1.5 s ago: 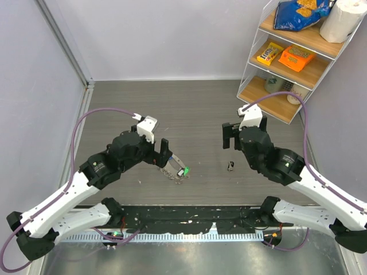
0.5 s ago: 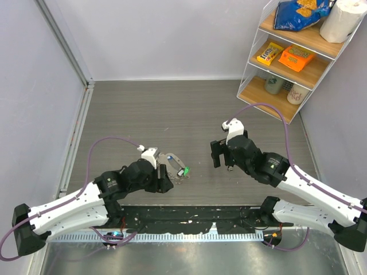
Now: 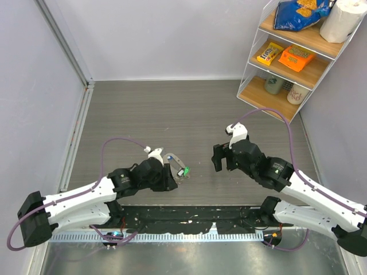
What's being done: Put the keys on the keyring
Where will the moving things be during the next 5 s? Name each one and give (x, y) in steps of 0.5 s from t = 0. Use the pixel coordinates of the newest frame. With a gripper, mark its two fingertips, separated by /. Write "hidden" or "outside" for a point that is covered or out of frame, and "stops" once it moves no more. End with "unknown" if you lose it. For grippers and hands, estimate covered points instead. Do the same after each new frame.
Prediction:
robot's left gripper: (169, 185)/(176, 185) (162, 181)/(173, 181) (150, 175)/(166, 177) (151, 172)/(167, 177) stops
robot's right gripper: (213, 159)/(232, 152) (195, 188)/(206, 174) (188, 196)/(194, 181) (182, 194)/(185, 181) (178, 188)/(180, 180) (183, 186)/(184, 180) (182, 184)/(184, 179) (181, 186)/(182, 181) (179, 186)/(180, 181) (180, 184)/(181, 181) (180, 182)/(180, 182)

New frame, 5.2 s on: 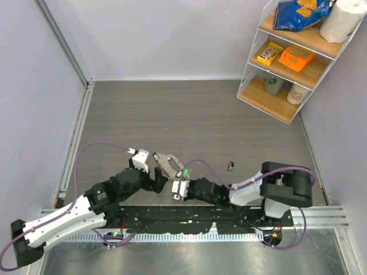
metal keyring holder with tagged keys: (171, 167) (175, 174) (180, 182) (179, 187) (176, 190) (174, 194) (169, 194) (168, 195) (169, 192) (170, 189) (171, 187)
robot's left gripper: (150, 171)/(167, 177) (157, 173)/(171, 182) (165, 171)/(174, 185) (167, 168)/(170, 189) (172, 169)/(171, 191) (173, 175)/(171, 190) (173, 178)/(171, 189) (173, 179)/(172, 188) (172, 181)/(172, 184) (172, 181)/(172, 181) (175, 179)/(175, 179)
robot's right gripper: (179, 183)/(179, 183) (183, 183)/(183, 182) (191, 183)/(191, 183) (189, 180)/(189, 179) (185, 188)/(185, 188) (180, 186)/(180, 186) (175, 185)/(175, 185) (173, 184)/(173, 184) (173, 184)/(172, 183) (173, 183)/(173, 182) (195, 174)/(198, 156)

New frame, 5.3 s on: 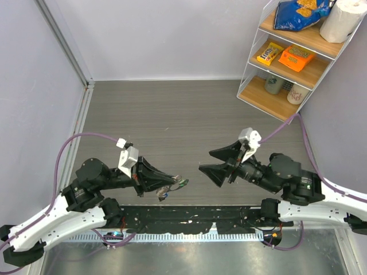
metal keyring holder with tagged keys: (171, 187) (166, 187) (163, 187) (164, 187) (164, 188) (164, 188) (164, 188) (164, 188) (162, 184) (161, 181) (162, 181)
key with black tag: hidden hidden hidden hidden hidden hidden hidden hidden (207, 164) (199, 176) (185, 179)
robot's left gripper: (174, 179)/(174, 179) (172, 177)/(172, 177) (171, 177)/(171, 177) (172, 178)/(172, 178) (172, 179)/(172, 179) (172, 180)/(172, 180) (173, 180)/(173, 180) (173, 180)/(173, 180) (173, 175)/(173, 175) (172, 171)/(172, 171) (173, 171)/(173, 171)
robot's right gripper: (198, 167)/(208, 152) (216, 171)/(229, 167) (222, 172)/(233, 171) (221, 169)/(232, 172) (225, 167)/(233, 172) (227, 167)/(232, 170) (229, 168)/(230, 169) (225, 163)/(225, 163) (211, 158)/(212, 158) (202, 173)/(202, 173) (186, 176)/(186, 175)

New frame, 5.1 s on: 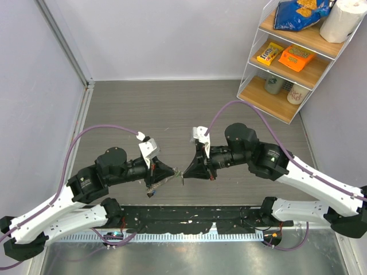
metal keyring holder with tagged keys: (162, 181) (162, 185) (162, 187) (161, 186) (160, 186) (159, 186) (159, 185) (161, 185) (163, 187) (166, 188) (168, 187)
key with black tag: (183, 179) (180, 180) (179, 182) (176, 183) (174, 185) (175, 185) (174, 182) (178, 182) (182, 184) (185, 186) (182, 182)
robot's left gripper: (173, 171)/(173, 171) (175, 178)/(175, 178) (175, 180)/(175, 180) (175, 180)/(175, 180) (174, 179)/(174, 179) (174, 179)/(174, 179) (172, 179)/(173, 179) (170, 179)/(171, 179) (173, 181)/(173, 181) (175, 182)/(175, 182) (177, 178)/(177, 178)
robot's right gripper: (184, 175)/(184, 175) (179, 174)/(179, 174) (180, 179)/(180, 178) (178, 179)/(178, 179) (178, 178)/(178, 177) (177, 176)/(177, 176) (178, 175)/(178, 175) (180, 177)/(180, 177) (181, 179)/(183, 174) (188, 177)/(188, 167) (182, 189)/(181, 179)

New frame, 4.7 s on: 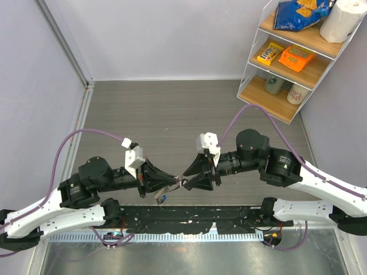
metal keyring holder with tagged keys: (169, 188) (168, 187) (167, 186) (168, 185) (169, 184) (168, 184) (167, 182) (167, 181) stops
key with black tag: (183, 183) (181, 182) (178, 182) (178, 180) (179, 181) (177, 181) (177, 179) (176, 178) (176, 178) (173, 178) (173, 180)
robot's left gripper: (176, 180)/(176, 180) (177, 177)/(177, 178) (175, 177)/(175, 177) (174, 175)/(174, 175) (173, 176)/(173, 176) (171, 177)/(171, 177) (171, 173)/(171, 173) (171, 172)/(171, 172) (170, 172)/(170, 172) stops
robot's right gripper: (185, 185)/(184, 174) (181, 187)/(180, 178) (179, 184)/(179, 178) (177, 182)/(177, 175) (180, 172)/(183, 155) (199, 170)/(208, 143) (182, 182)/(183, 162) (180, 177)/(180, 166) (173, 176)/(173, 168) (171, 176)/(171, 169) (169, 173)/(169, 172)

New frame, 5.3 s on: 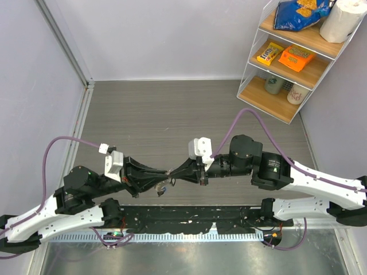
metal keyring holder with tagged keys: (164, 182) (178, 190) (178, 203) (172, 205) (169, 204) (169, 204) (170, 205) (171, 202) (174, 198) (172, 198) (171, 199)
key with black tag: (173, 181) (181, 188) (185, 196) (180, 199) (175, 200) (174, 200) (176, 200) (175, 197) (175, 192) stops
robot's left gripper: (167, 172)/(168, 175) (159, 176)/(159, 187) (169, 185)/(169, 195) (168, 188)/(168, 196) (169, 190)/(169, 195) (170, 191)/(170, 193) (172, 193)/(172, 193) (171, 189)/(171, 189) (171, 185)/(171, 186) (169, 187)/(169, 187) (167, 188)/(167, 189)
robot's right gripper: (170, 174)/(170, 174) (178, 180)/(178, 180) (180, 191)/(180, 190) (174, 193)/(174, 192) (172, 193)/(172, 192) (171, 193)/(171, 193) (173, 194)/(173, 193) (175, 192)/(175, 186) (177, 192)/(177, 179) (176, 191)/(175, 178) (174, 190)/(173, 179)

